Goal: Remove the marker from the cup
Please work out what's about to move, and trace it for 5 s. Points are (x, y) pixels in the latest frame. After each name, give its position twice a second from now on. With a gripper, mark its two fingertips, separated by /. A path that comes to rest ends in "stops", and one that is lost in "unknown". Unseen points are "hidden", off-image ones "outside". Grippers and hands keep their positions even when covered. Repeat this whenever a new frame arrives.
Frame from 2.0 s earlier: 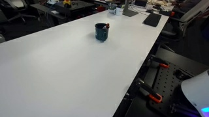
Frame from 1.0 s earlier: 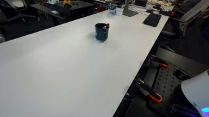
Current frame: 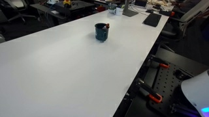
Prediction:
gripper: outside outside outside outside outside outside outside (112, 3)/outside (112, 12)/(104, 7) (113, 14)/(105, 10) (114, 21)/(106, 18)

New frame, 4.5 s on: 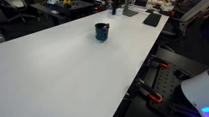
gripper: (113, 15)/(105, 10) (114, 22)/(106, 18) (115, 21)/(107, 17) (115, 20)/(107, 16) (115, 21)/(107, 18) (114, 24)/(106, 20) (114, 25)/(106, 22) (114, 25)/(106, 22) (112, 27)/(108, 25) (110, 26)/(110, 26) (112, 26)/(107, 24)

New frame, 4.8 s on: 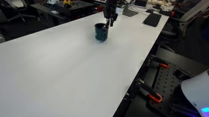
gripper: (111, 27)/(109, 25) (113, 24)/(106, 21) (113, 24)/(105, 21) (111, 25)/(107, 24) (111, 25)/(108, 24) (109, 25)/(109, 25) (112, 25)/(108, 24) (114, 23)/(106, 20) (113, 22)/(106, 20) (113, 23)/(106, 21) (112, 23)/(105, 21)

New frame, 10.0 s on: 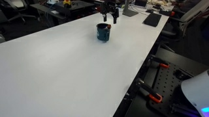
gripper: (115, 24)/(106, 22) (113, 23)/(104, 21) (113, 24)/(104, 22) (111, 27)/(105, 26) (109, 28)/(106, 28) (110, 27)/(102, 25) (109, 25)/(101, 23) (108, 21)/(100, 19) (108, 22)/(101, 21) (109, 24)/(101, 23) (109, 26)/(103, 25)

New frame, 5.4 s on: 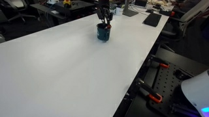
dark teal mug: (104, 32) (104, 32) (105, 32) (105, 32) (107, 32) (108, 31) stops
gripper: (109, 27)/(105, 26) (109, 27)/(105, 27) (107, 28)/(107, 28) (108, 28)/(108, 28) (111, 29)/(105, 28) (112, 27)/(103, 25) (111, 26)/(104, 25) (111, 25)/(103, 24) (111, 23)/(102, 22) (110, 24)/(104, 23) (108, 25)/(107, 25)

